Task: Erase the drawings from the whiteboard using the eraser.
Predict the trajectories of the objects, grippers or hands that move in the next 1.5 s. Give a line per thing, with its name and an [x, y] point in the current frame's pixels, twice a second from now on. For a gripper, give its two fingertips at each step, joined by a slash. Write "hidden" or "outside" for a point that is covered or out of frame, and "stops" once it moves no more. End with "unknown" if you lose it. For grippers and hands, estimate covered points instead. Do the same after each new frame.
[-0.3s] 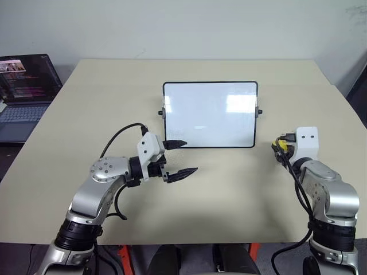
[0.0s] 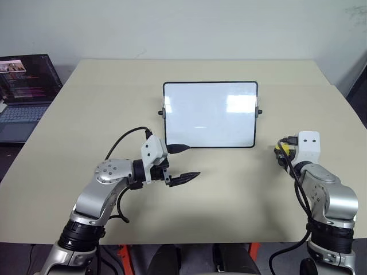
left gripper: [190, 147]/[201, 172] [190, 148]/[200, 173] [183, 141]/[195, 165] [170, 131]/[186, 150]
right gripper: [275, 148]/[291, 148] [274, 148]/[290, 148] [272, 145]/[295, 145] [274, 139]/[300, 140]

